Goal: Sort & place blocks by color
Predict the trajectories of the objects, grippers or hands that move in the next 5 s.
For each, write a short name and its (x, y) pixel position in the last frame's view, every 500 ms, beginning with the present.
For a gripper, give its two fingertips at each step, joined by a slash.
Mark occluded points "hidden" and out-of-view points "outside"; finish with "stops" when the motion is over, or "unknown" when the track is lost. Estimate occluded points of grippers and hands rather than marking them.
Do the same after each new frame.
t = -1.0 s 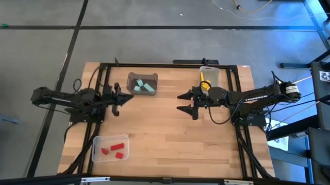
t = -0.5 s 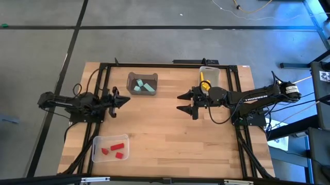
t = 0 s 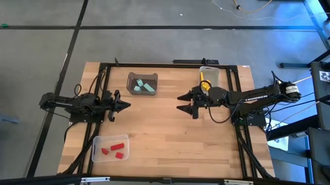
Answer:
robot's right gripper: (177, 107)/(177, 99) (180, 104)/(180, 101) (197, 104)/(197, 103) (204, 110)/(204, 110) (204, 111)/(204, 110) (208, 106)/(208, 106) stops

